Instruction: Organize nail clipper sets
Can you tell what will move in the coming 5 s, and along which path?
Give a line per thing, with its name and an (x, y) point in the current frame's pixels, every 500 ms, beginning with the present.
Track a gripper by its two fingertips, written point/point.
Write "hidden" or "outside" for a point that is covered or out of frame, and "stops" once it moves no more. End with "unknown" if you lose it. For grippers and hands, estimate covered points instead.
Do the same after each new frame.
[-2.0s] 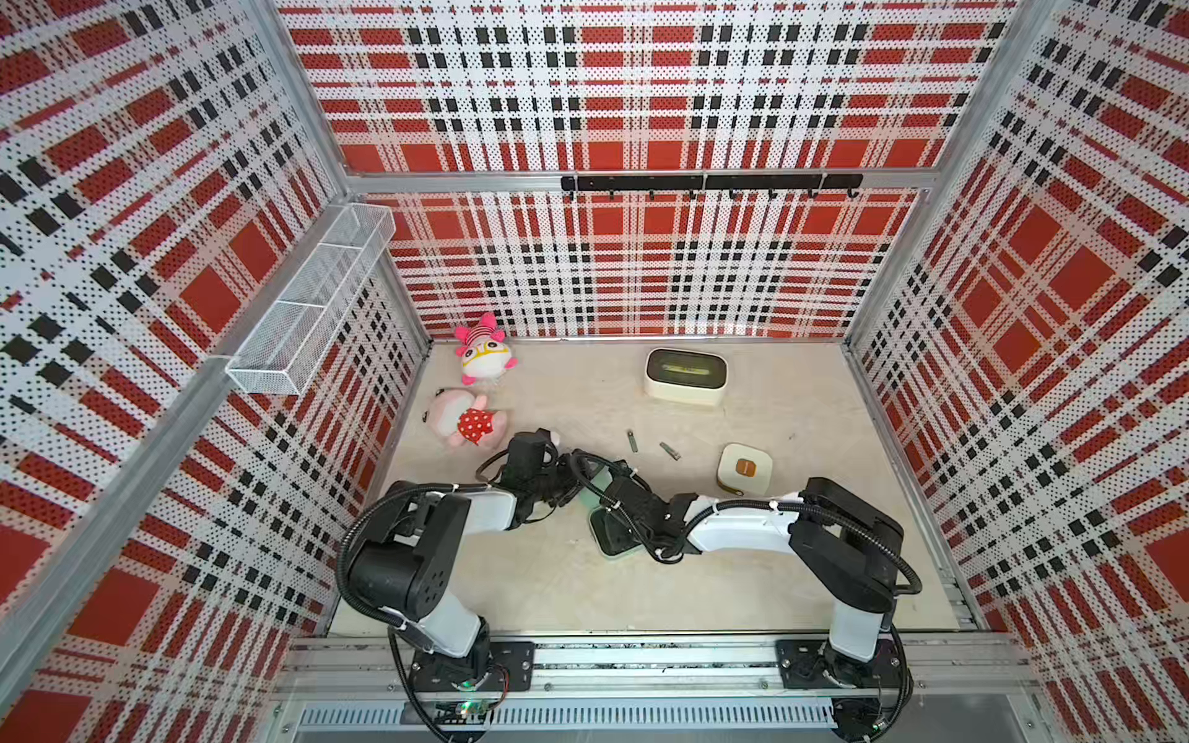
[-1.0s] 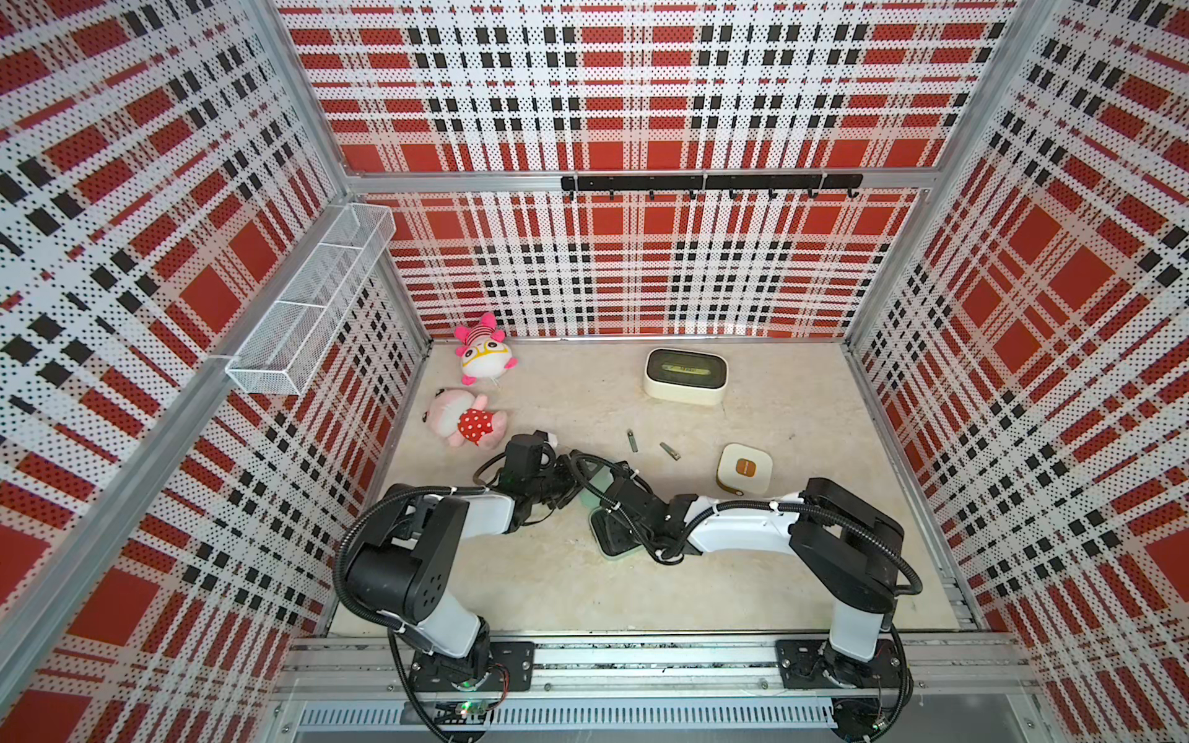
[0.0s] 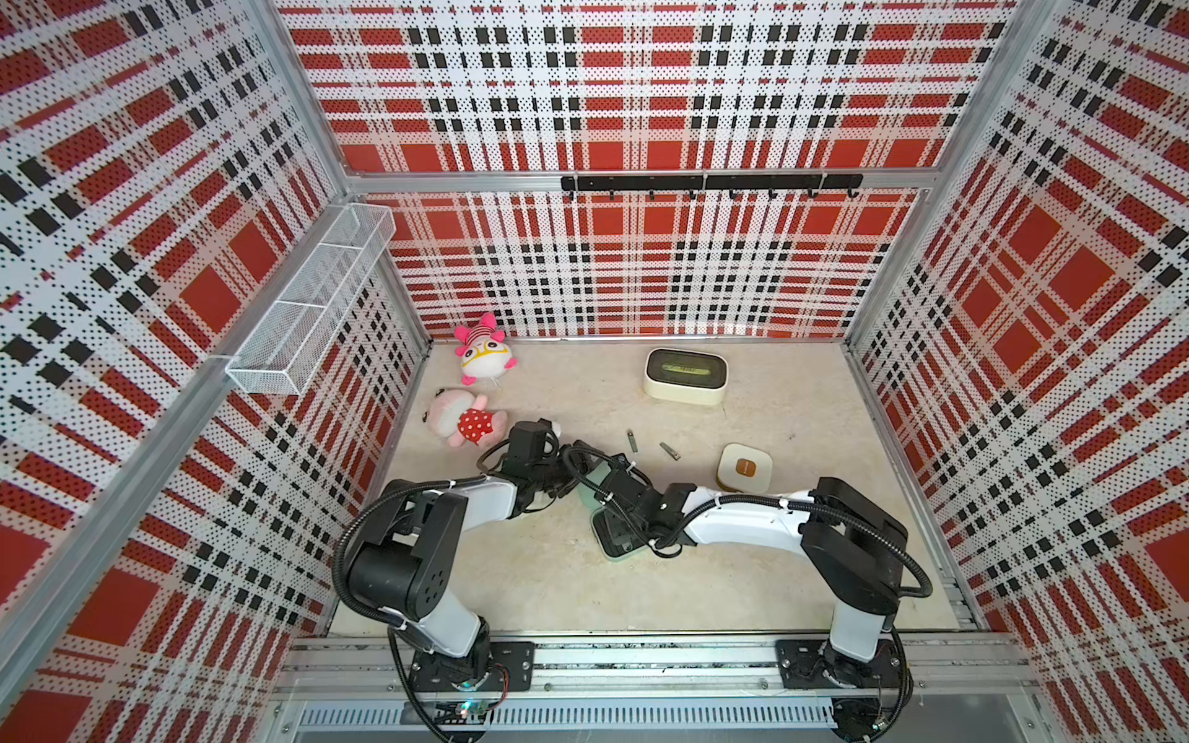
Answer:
robot's left gripper: (584, 474)/(604, 456) (573, 471)/(593, 452) (572, 472)/(592, 454) (559, 471)/(582, 453) (565, 508)/(591, 491) (558, 506)/(584, 488) (555, 507)/(581, 488) (556, 507)/(581, 489) (556, 508)/(581, 489) (571, 467)/(595, 450) (589, 474)/(611, 457)
robot's right gripper: (614, 518)/(626, 515) (609, 515)/(617, 513) (611, 521)/(617, 519) (622, 486)/(640, 482) (634, 448)/(660, 445) (620, 442)/(640, 439) (618, 436)/(630, 435) (618, 433)/(628, 432) (621, 431)/(626, 431) (640, 453)/(644, 452) (624, 504)/(628, 502)

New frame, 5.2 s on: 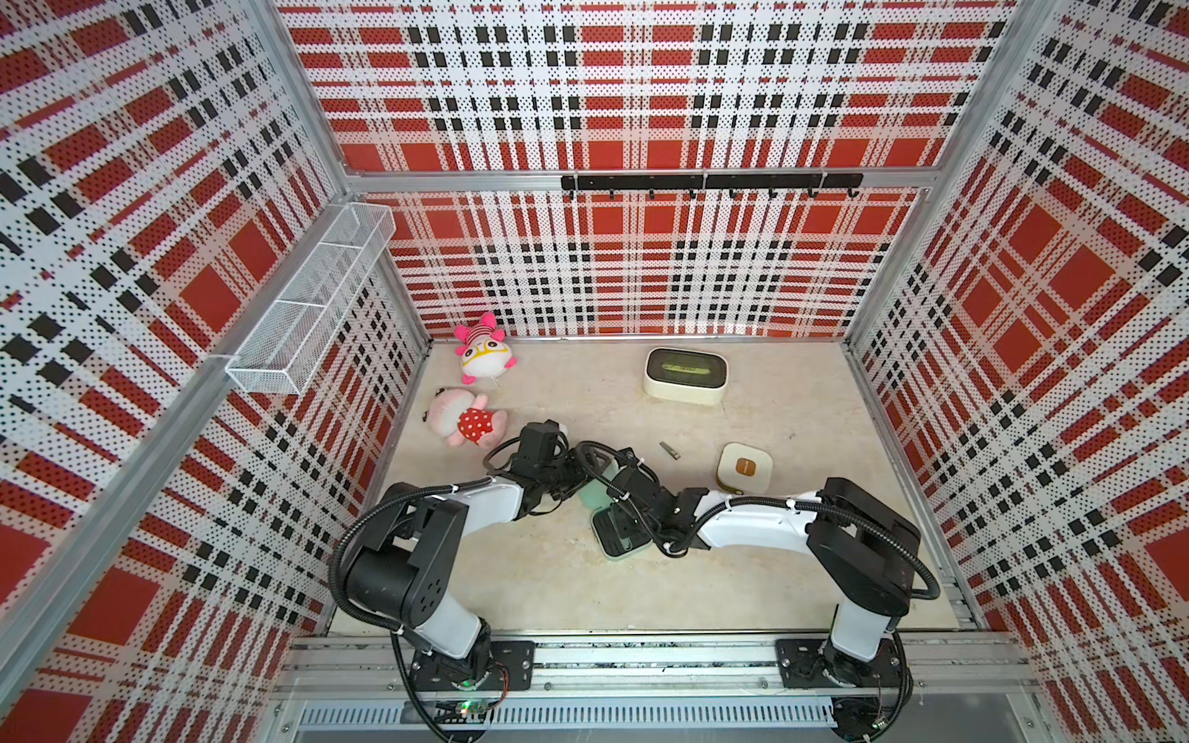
robot's left gripper: (587, 478)/(610, 461) (584, 483)/(607, 466) (584, 482)/(607, 466) (584, 482)/(606, 466) (583, 481)/(605, 465) (583, 481)/(605, 465) (583, 481)/(605, 465) (583, 481)/(605, 465) (583, 478)/(606, 462) (567, 438)/(591, 422) (553, 491)/(578, 473)
robot's right gripper: (620, 506)/(624, 505) (627, 512)/(631, 511) (623, 513)/(628, 512) (622, 513)/(626, 511) (624, 517)/(629, 516) (622, 519)/(632, 516) (627, 517)/(642, 513) (625, 515)/(632, 514) (626, 519)/(636, 516) (652, 454)/(676, 453) (655, 450)/(685, 448)

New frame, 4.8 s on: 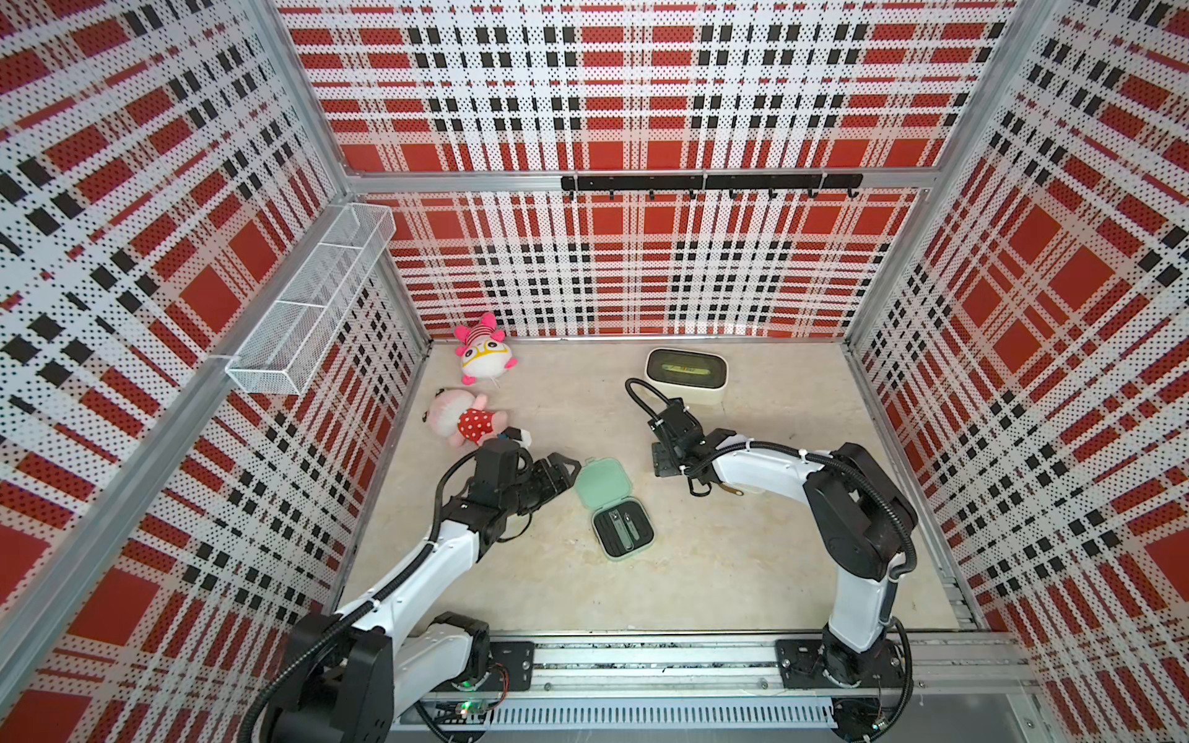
robot's left gripper: (554, 482)/(579, 465) (550, 488)/(574, 470) (550, 487)/(574, 468) (552, 485)/(575, 467) (554, 486)/(577, 468) (573, 492)/(597, 475) (573, 491)/(597, 474) (575, 491)/(599, 475) (579, 490)/(603, 474) (583, 488)/(607, 472) (587, 478)/(612, 462)
robot's right gripper: (660, 455)/(690, 453) (648, 444)/(678, 441) (653, 449)/(671, 447) (663, 452)/(669, 452) (671, 478)/(675, 478) (668, 515)/(685, 515) (671, 508)/(692, 509) (683, 503)/(703, 505) (697, 512)/(715, 514) (684, 530)/(703, 531) (679, 538)/(702, 538)

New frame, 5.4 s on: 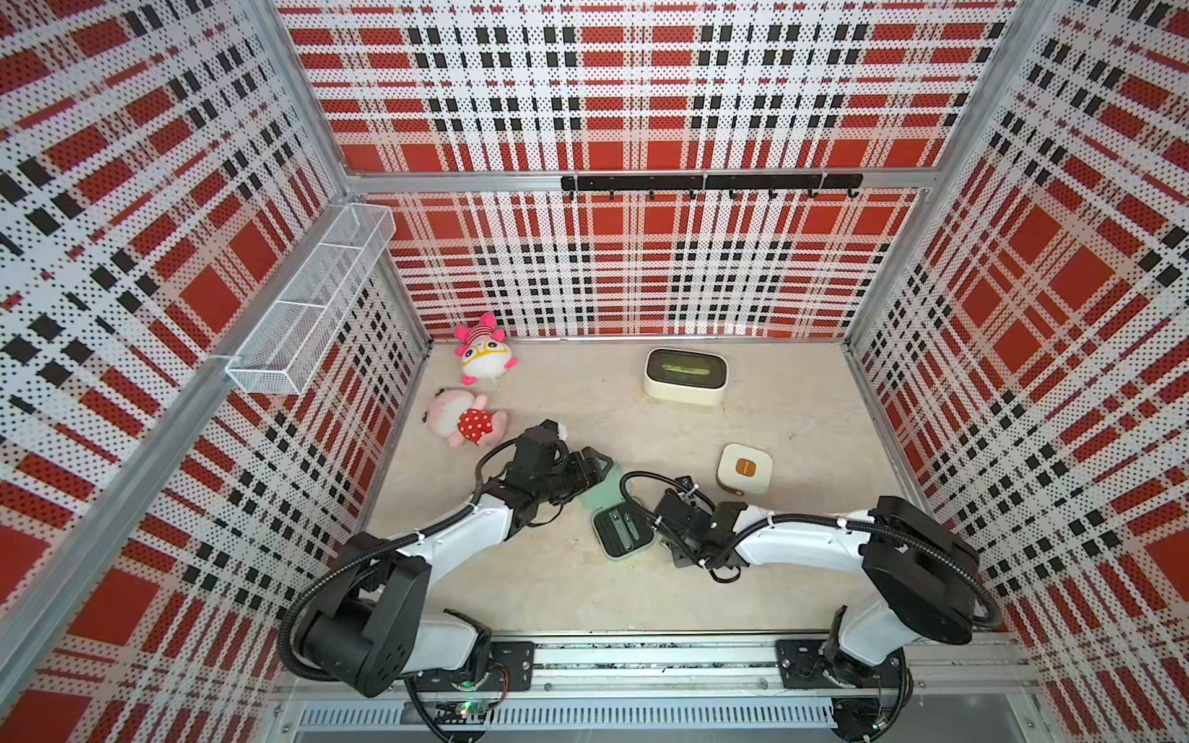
robot's right gripper: (678, 543)/(703, 539) (658, 540)/(677, 534) (655, 547)/(670, 541) (659, 545)/(666, 542) (662, 538)/(666, 536) (631, 503)/(635, 501) (626, 494)/(630, 493) (627, 502)/(632, 500) stops

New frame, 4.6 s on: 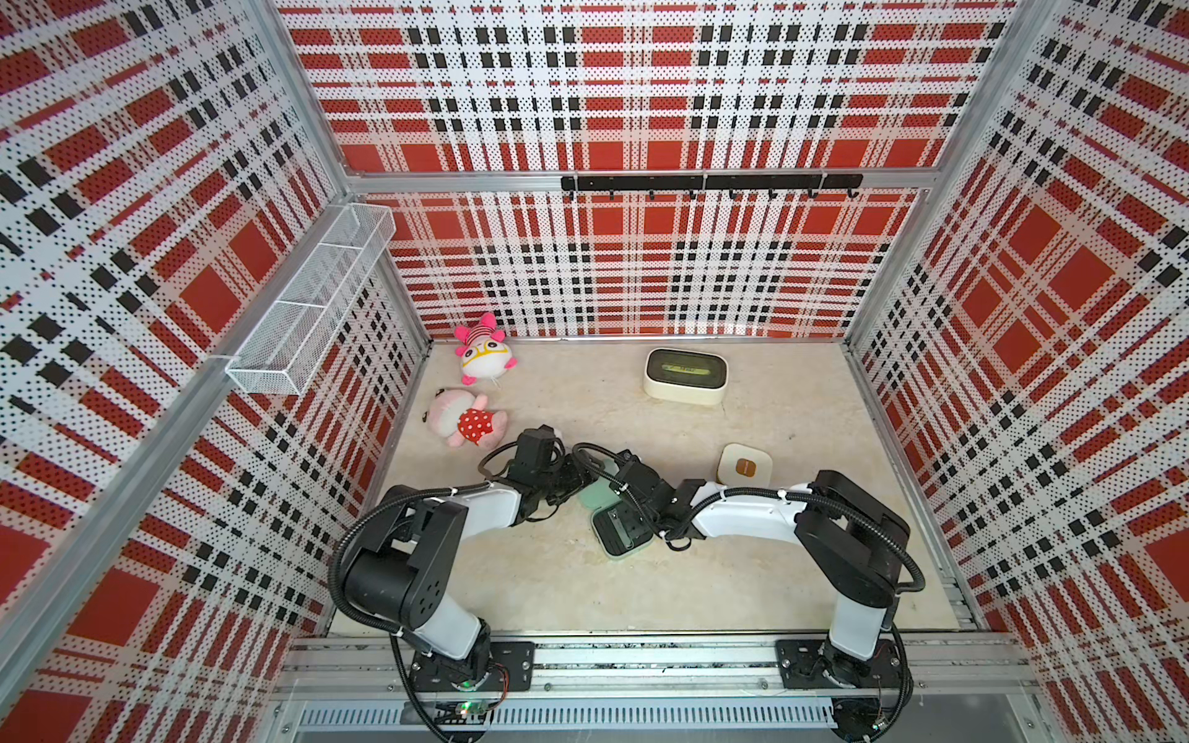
robot's right gripper: (629, 509)/(633, 507) (629, 510)/(634, 508) (629, 510)/(638, 506) (631, 509)/(640, 506) (634, 506)/(646, 503) (631, 498)/(650, 492) (640, 497)/(662, 492) stops

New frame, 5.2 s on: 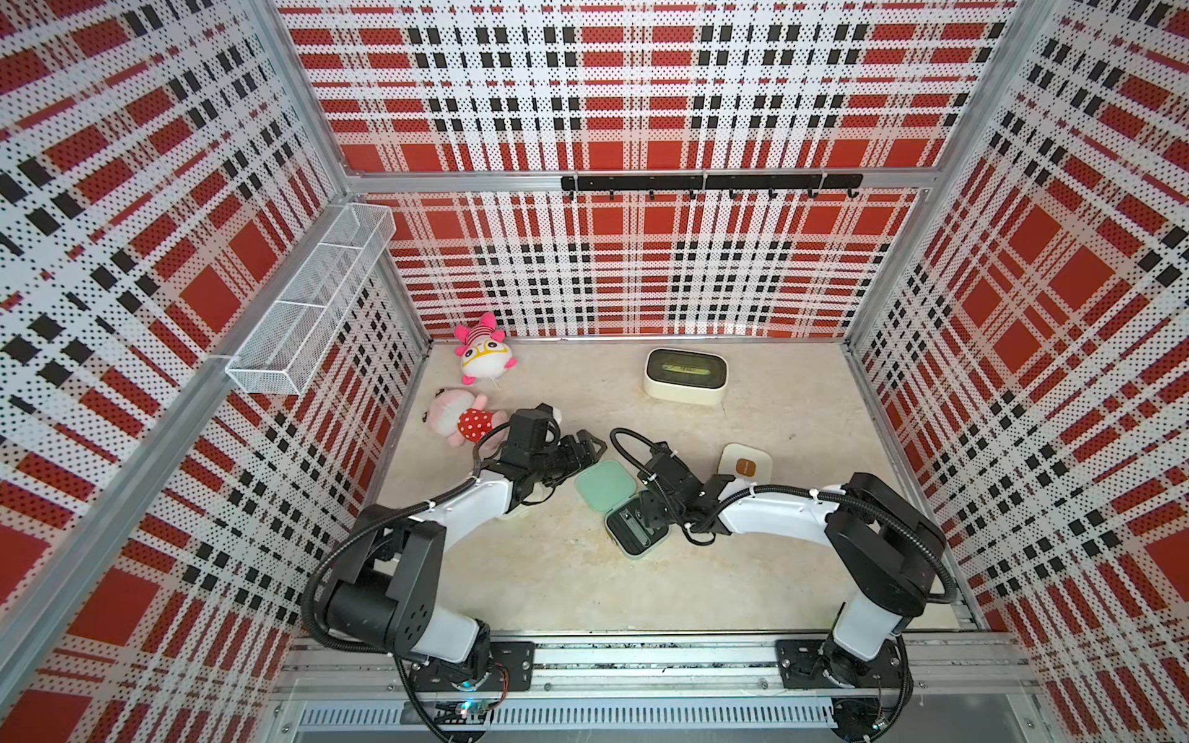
small metal nail clipper: (643, 522) (643, 522) hidden hidden hidden (644, 508) (640, 494) (637, 487) hidden hidden hidden
slim metal nail clipper: hidden (650, 518) hidden hidden hidden hidden (648, 490) (645, 481) hidden hidden hidden
robot's left gripper: (577, 463)/(605, 446) (560, 485)/(587, 463) (572, 465)/(599, 449) (596, 463)/(621, 452) (599, 449)/(624, 439) (600, 443)/(625, 431) (607, 449)/(630, 435) (622, 474)/(644, 456) (629, 489)/(652, 472) stops
robot's right gripper: (644, 504)/(670, 500) (655, 513)/(675, 511) (656, 553)/(670, 553) (652, 553)/(666, 554) (650, 549)/(663, 550) (655, 535)/(668, 537) (657, 516)/(670, 519) (657, 502)/(670, 506) (673, 498)/(688, 503) (648, 498)/(661, 502) (646, 499)/(659, 504)

